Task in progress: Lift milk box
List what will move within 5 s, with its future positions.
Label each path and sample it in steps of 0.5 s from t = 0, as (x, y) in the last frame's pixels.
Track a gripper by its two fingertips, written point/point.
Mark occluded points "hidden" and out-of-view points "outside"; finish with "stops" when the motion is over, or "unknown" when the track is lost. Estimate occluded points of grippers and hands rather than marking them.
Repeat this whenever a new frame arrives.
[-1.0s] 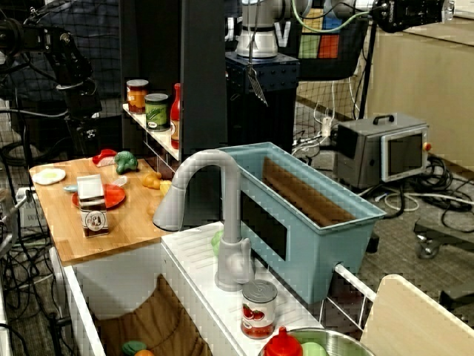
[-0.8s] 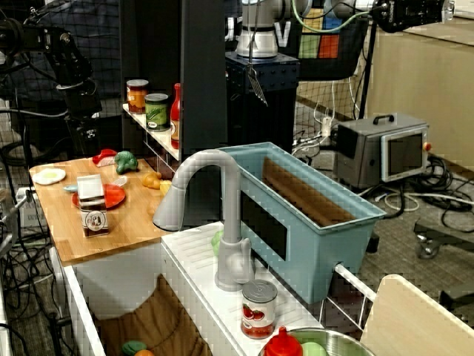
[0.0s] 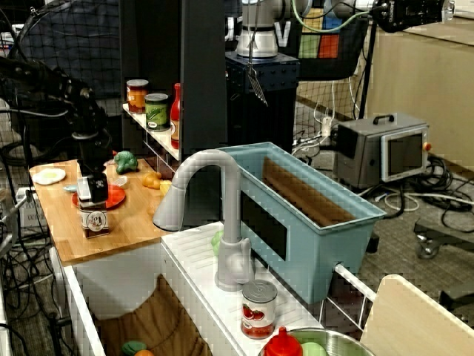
brown and white milk carton: (93, 207) (98, 203) (100, 200) (100, 192) (101, 183) (101, 174) (102, 159) (103, 150) (104, 144) (104, 142) (105, 139)
black robot gripper: (101, 202)/(90, 185) (108, 198)/(100, 185) (113, 196)/(104, 184) (113, 186)/(105, 175) (113, 176)/(106, 165) (113, 165)/(107, 155) (113, 149)/(107, 141) (113, 140)/(108, 132) (113, 133)/(108, 125) (114, 130)/(108, 123) (114, 128)/(109, 121)

